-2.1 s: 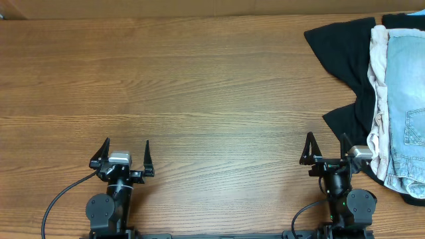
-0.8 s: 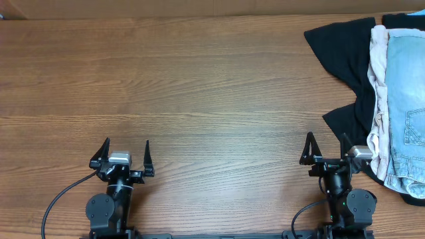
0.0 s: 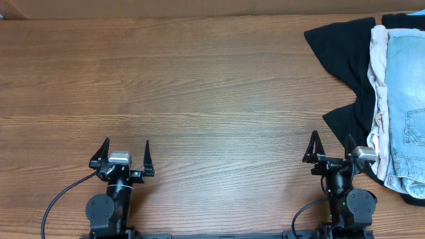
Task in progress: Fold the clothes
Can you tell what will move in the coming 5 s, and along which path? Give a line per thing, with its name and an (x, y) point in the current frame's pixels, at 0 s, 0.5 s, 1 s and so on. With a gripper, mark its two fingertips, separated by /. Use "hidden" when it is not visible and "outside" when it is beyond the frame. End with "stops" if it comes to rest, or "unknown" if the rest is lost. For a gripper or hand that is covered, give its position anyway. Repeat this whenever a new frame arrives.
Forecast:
light blue denim shorts: (410, 112) (410, 112) (410, 112) (410, 112) (410, 112) (410, 112) (410, 112) (410, 112) (410, 111) (410, 110) (336, 118)
robot's left gripper: (109, 139)/(146, 141) (106, 138)/(144, 139) (104, 133)/(144, 135) (102, 108)/(143, 113) (108, 79)/(144, 82) (134, 84)/(162, 86) (147, 82)/(175, 86) (151, 82)/(180, 88) (150, 82)/(180, 88) (155, 75)/(180, 81) (140, 36)/(170, 43)
robot's right gripper: (314, 132)/(346, 135) (313, 130)/(346, 131) (310, 132)/(346, 124) (318, 110)/(358, 105) (312, 73)/(347, 79) (367, 102)/(387, 130) (420, 139)/outside (402, 156)/(408, 188) (404, 163)/(405, 167) (402, 130)/(403, 131) (324, 76)/(324, 76)

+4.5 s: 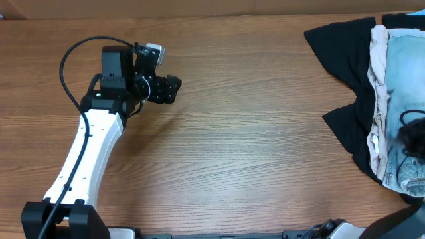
light blue denim shorts: (410, 110) (336, 118) (261, 125) (229, 129) (220, 131) (220, 131) (220, 131) (218, 128) (215, 123) stops
robot's left gripper: (155, 75)/(180, 81) (140, 36)/(170, 43) (90, 48)/(123, 47) (80, 50)/(116, 48) (98, 53)/(132, 53) (109, 57)/(142, 57) (110, 58)/(142, 58) (110, 57)/(142, 57) (110, 57)/(142, 57) (135, 50)/(165, 55) (179, 48)/(204, 61)
robot's right gripper: (402, 130)/(403, 131) (324, 76)/(324, 76) (183, 111)/(184, 111) (153, 146)/(174, 136) (267, 114)/(298, 128) (280, 152)/(308, 171) (293, 170)/(304, 181) (295, 137)/(295, 137) (295, 55)/(295, 55) (289, 40)/(312, 54) (283, 50)/(311, 62)

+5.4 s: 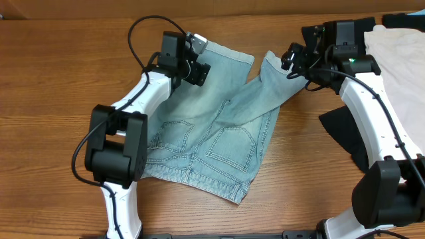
light blue denim shorts: (215, 121) (215, 121) (214, 121) (207, 120) (172, 112) (168, 111) (167, 111) (167, 111) (167, 110) (161, 105) (158, 102)
robot's left gripper: (186, 56)/(208, 68) (185, 65)/(207, 76) (180, 64)/(202, 74) (153, 64)/(177, 68) (78, 82)/(105, 76) (96, 64)/(126, 66) (180, 27)/(204, 41) (199, 50)/(207, 55) (201, 48)/(201, 48) (156, 33)/(157, 34) (120, 45)/(149, 47)
robot's right gripper: (283, 59)/(310, 71) (283, 60)/(310, 71) (283, 60)/(310, 72) (283, 62)/(310, 73) (279, 68)/(305, 79) (269, 65)/(295, 75) (269, 72)/(295, 81) (269, 73)/(295, 82) (269, 73)/(295, 82) (268, 74)/(294, 83) (242, 106)/(270, 108)

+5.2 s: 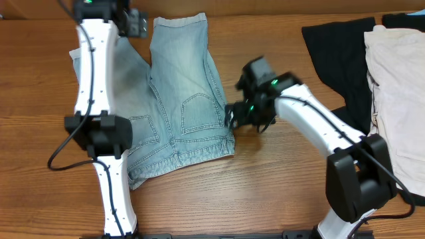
light blue denim shorts: (158, 102) (158, 102) (167, 100) (213, 103) (215, 104) (215, 104) (207, 106) (180, 112) (166, 114) stops
robot's left gripper: (108, 25)/(141, 25) (102, 9)/(137, 9) (106, 9)/(139, 9) (158, 8)/(186, 17) (188, 24)/(211, 37) (188, 46)/(209, 58) (174, 71)/(198, 76) (123, 105)/(149, 99) (123, 84)/(153, 80) (156, 58)/(157, 58) (160, 63)/(161, 63)
robot's right gripper: (226, 127)/(253, 124) (216, 149)/(233, 144) (246, 134)/(246, 134) (297, 76)/(316, 88) (286, 70)/(308, 81) (276, 74)/(300, 83) (276, 77)/(300, 86) (260, 83)/(286, 90) (256, 75)/(282, 79) (256, 72)/(282, 75) (256, 77)/(282, 80)

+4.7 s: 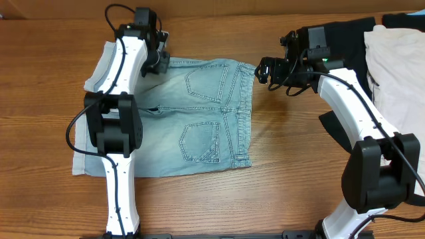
light blue denim shorts: (166, 114) (166, 114) (166, 114) (166, 114) (167, 111) (185, 96) (190, 92) stops
robot's left gripper: (158, 68)/(159, 68) (161, 55)/(162, 55) (149, 37)/(165, 38) (134, 21)/(159, 21) (134, 30)/(159, 30) (132, 26)/(159, 26) (117, 24)/(156, 21) (118, 44)/(164, 39) (104, 162)/(130, 130) (132, 188)/(131, 156) (120, 185)/(121, 156)
robot's right gripper: (256, 73)/(283, 76) (256, 79)/(282, 82) (251, 64)/(276, 66) (247, 71)/(263, 71) (250, 66)/(250, 66) (261, 35)/(277, 37) (286, 31)/(317, 38) (323, 71)/(362, 88) (297, 95)/(328, 117) (285, 95)/(309, 118) (259, 105)/(288, 120)

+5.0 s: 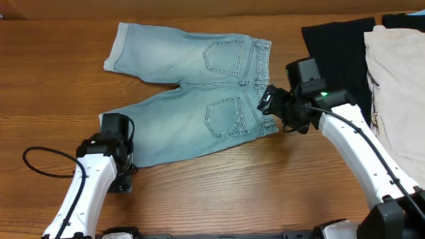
light blue denim shorts: (190, 92) (190, 92) (190, 92) (190, 93) (190, 94) (193, 100) (201, 103) (204, 112) (206, 112) (207, 109) (210, 109)
robot's left gripper: (120, 185)/(121, 156) (118, 180)/(120, 156) (120, 171)/(121, 159) (121, 167)/(121, 167) (121, 169)/(121, 169) (121, 172)/(121, 172) (103, 148)/(103, 148) (86, 129)/(86, 129) (116, 95)/(116, 94) (131, 69)/(131, 69) (129, 68)/(129, 68)
robot's right gripper: (259, 105)/(288, 120) (255, 106)/(284, 120) (256, 105)/(283, 118) (256, 117)/(277, 128) (262, 119)/(278, 135) (271, 134)/(271, 135) (287, 136)/(288, 137) (297, 153)/(298, 153) (298, 140)/(299, 141) (297, 118)/(297, 118) (302, 136)/(302, 136)

